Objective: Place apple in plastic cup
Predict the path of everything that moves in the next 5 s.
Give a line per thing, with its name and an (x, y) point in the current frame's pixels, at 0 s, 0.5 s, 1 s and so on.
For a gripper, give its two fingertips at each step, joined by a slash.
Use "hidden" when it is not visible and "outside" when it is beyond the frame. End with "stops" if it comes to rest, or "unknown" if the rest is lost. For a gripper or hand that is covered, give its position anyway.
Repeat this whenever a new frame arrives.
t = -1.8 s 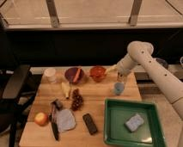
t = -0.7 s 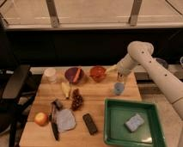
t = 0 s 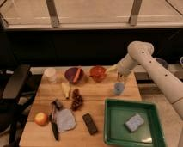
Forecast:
robot's right gripper: (122, 84)/(106, 75) (122, 83)/(105, 74) (107, 79)/(89, 76) (90, 83)/(71, 84) (91, 83)/(72, 84) (85, 80)/(65, 86) (67, 84)/(48, 95) (51, 94)/(35, 112) (48, 96)/(33, 115) (42, 99)/(30, 119) (37, 107)/(26, 127)

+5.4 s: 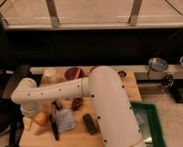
red-yellow apple: (41, 119) (41, 121) (42, 118) (54, 108) (69, 97) (76, 94) (82, 92) (98, 86) (114, 83) (118, 82) (119, 82)
robot's right gripper: (40, 111)/(30, 131) (45, 115)/(35, 131) (42, 118)/(38, 123) (49, 107)/(48, 108) (69, 97)/(68, 98) (75, 96)/(74, 97) (81, 93)/(80, 93) (99, 87)/(98, 87) (115, 82)/(114, 82) (120, 82)/(119, 82) (120, 82)/(119, 81)

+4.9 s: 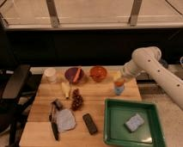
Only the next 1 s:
robot's right gripper: (120, 82)/(119, 82) (124, 82)/(118, 81) (129, 84)/(114, 82)

